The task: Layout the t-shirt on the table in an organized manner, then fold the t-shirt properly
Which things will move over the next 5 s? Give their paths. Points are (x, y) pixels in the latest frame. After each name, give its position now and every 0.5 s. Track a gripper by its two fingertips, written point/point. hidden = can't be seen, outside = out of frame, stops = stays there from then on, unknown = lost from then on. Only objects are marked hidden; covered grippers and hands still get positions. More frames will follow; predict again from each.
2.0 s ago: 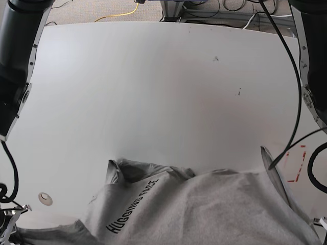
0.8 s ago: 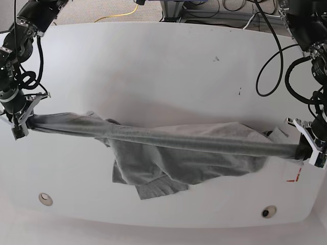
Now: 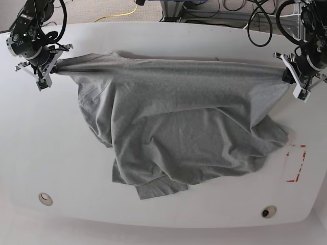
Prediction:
grey t-shirt: (181, 116) (182, 106) (198, 104) (200, 103) (200, 103) (200, 103) (200, 103) (200, 103) (201, 103) (198, 101) (190, 98)
robot's left gripper: (286, 83)/(285, 83) (290, 63)/(289, 62) (299, 58)/(290, 53) (309, 56)/(287, 44) outside/(302, 69) outside/(321, 104) outside/(325, 110) outside/(324, 110) outside/(324, 110) outside/(324, 110) outside/(321, 109)
robot's right gripper: (54, 71)/(53, 71) (57, 55)/(57, 55) (75, 46)/(63, 51) (79, 61)/(58, 70) (85, 97)/(63, 104) (99, 108)/(79, 111) (120, 101)/(101, 106) (123, 102)/(104, 106) (128, 102)/(121, 104) (109, 99)/(109, 100) (83, 88)/(82, 88)

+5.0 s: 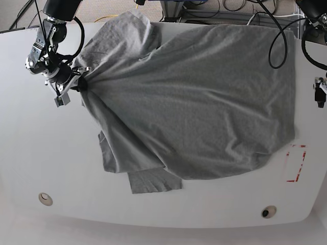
grey t-shirt: (190, 98) (179, 95) (177, 93) (175, 92) (174, 91) (174, 91) (174, 91) (174, 91) (174, 91) (172, 92) (168, 92)
robot's left gripper: outside/(321, 109) outside/(316, 109) outside/(316, 109) outside/(316, 109) (324, 133)/(297, 123) (320, 135)/(292, 127) (320, 135)/(292, 127) (319, 134)/(292, 125) (319, 133)/(291, 124) (319, 133)/(291, 124) (318, 130)/(291, 121)
robot's right gripper: (83, 88)/(82, 88) (76, 79)/(75, 79) (75, 72)/(75, 72) (75, 69)/(75, 69) (76, 70)/(60, 74) (74, 86)/(47, 94) (76, 125)/(52, 128) (87, 138)/(66, 139) (93, 135)/(73, 134) (83, 134)/(82, 133) (64, 134)/(62, 134)

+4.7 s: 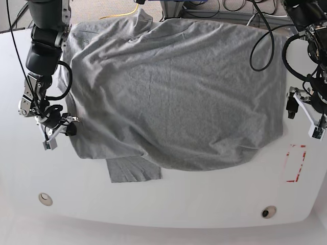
grey t-shirt: (172, 92) (165, 92) (159, 92) (158, 92) (158, 92) (158, 93) (159, 93) (160, 93) (158, 92) (157, 91) (156, 90)
robot's left gripper: (318, 130)/(291, 121) (318, 129)/(291, 121) (318, 130)/(291, 121) (312, 132)/(287, 128) (278, 140)/(255, 137) (263, 141)/(242, 140) (252, 135)/(251, 134) (251, 144)/(250, 144) (223, 115)/(221, 112) (240, 127)/(220, 110) (255, 137)/(235, 124)
robot's right gripper: (76, 134)/(75, 134) (59, 134)/(58, 134) (55, 134)/(51, 134) (69, 128)/(53, 129) (74, 127)/(58, 128) (73, 128)/(57, 128) (73, 131)/(56, 132) (73, 131)/(57, 132) (73, 131)/(57, 132) (77, 131)/(61, 132) (80, 131)/(63, 132)

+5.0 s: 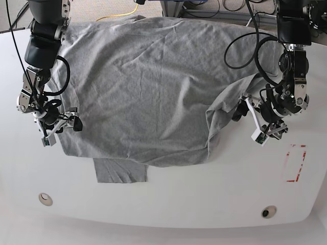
grey t-shirt: (156, 90) (156, 90) (155, 90) (155, 90) (155, 90) (155, 90) (155, 90) (155, 90) (159, 92) (163, 95) (167, 97)
robot's left gripper: (255, 137)/(235, 124) (244, 134)/(224, 123) (226, 126)/(209, 110) (225, 127)/(208, 109) (225, 120)/(208, 101) (218, 116)/(203, 96) (210, 106)/(206, 101) (217, 115)/(217, 114) (254, 148)/(253, 148) (273, 171)/(272, 170) (277, 171)/(277, 171)

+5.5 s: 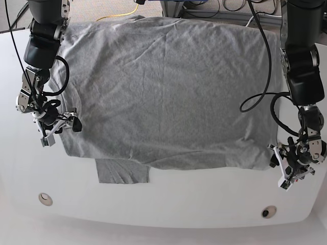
grey t-shirt: (167, 96) (167, 96) (167, 96) (167, 96) (167, 96) (165, 98) (159, 104) (154, 107) (155, 109) stops
robot's left gripper: (283, 174)/(272, 168) (302, 186)/(280, 172) (303, 171)/(279, 156) (264, 135)/(256, 128) (251, 108)/(251, 108) (251, 115)/(251, 115) (239, 128)/(239, 128) (231, 131)/(231, 131) (241, 132)/(241, 132) (253, 145)/(253, 145) (259, 149)/(244, 134)
robot's right gripper: (79, 131)/(63, 132) (79, 133)/(62, 134) (76, 152)/(56, 158) (97, 139)/(87, 144) (99, 109)/(98, 109) (101, 96)/(101, 96) (94, 107)/(93, 107) (86, 119)/(85, 119) (88, 120)/(87, 120) (90, 132)/(70, 138) (76, 111)/(53, 115)

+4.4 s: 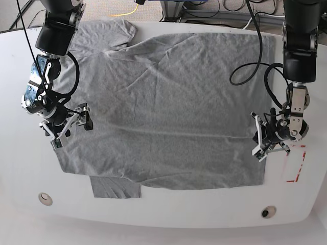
robot's left gripper: (253, 142)/(253, 142) (260, 152)/(246, 138) (266, 133)/(252, 123) (265, 114)/(250, 103) (272, 98)/(256, 89) (282, 86)/(266, 78) (289, 87)/(273, 80) (290, 88)/(273, 80) (292, 84)/(275, 76) (303, 75)/(287, 68) (294, 58)/(279, 51)
robot's right gripper: (90, 129)/(71, 134) (80, 117)/(58, 123) (71, 90)/(49, 91) (58, 66)/(37, 62) (57, 56)/(38, 51) (62, 51)/(44, 46) (69, 52)/(52, 47) (69, 53)/(53, 47) (68, 53)/(62, 51) (65, 52)/(65, 52) (65, 52)/(65, 52)

